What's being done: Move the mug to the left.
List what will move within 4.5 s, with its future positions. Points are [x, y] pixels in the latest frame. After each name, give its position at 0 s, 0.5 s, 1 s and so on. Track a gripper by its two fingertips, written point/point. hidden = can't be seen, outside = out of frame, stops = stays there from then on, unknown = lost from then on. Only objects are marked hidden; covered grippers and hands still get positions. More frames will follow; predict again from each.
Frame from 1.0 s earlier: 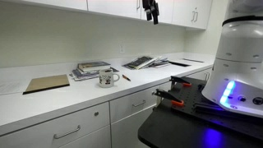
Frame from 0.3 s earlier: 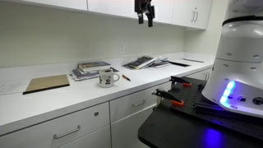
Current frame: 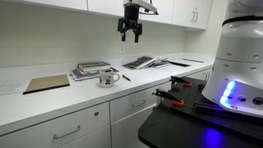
white patterned mug: [107, 79] [107, 79] [107, 79] [107, 79] [104, 79] [95, 80] [84, 82] [80, 83] stops
gripper: [135, 43]/[124, 42] [123, 59]/[111, 60] [119, 68]/[107, 69] [116, 75]/[111, 76] [113, 76]/[112, 76] [103, 77]/[102, 77] [91, 80]/[90, 80] [88, 80]/[83, 80] [94, 69]/[81, 68] [110, 59]/[94, 58]

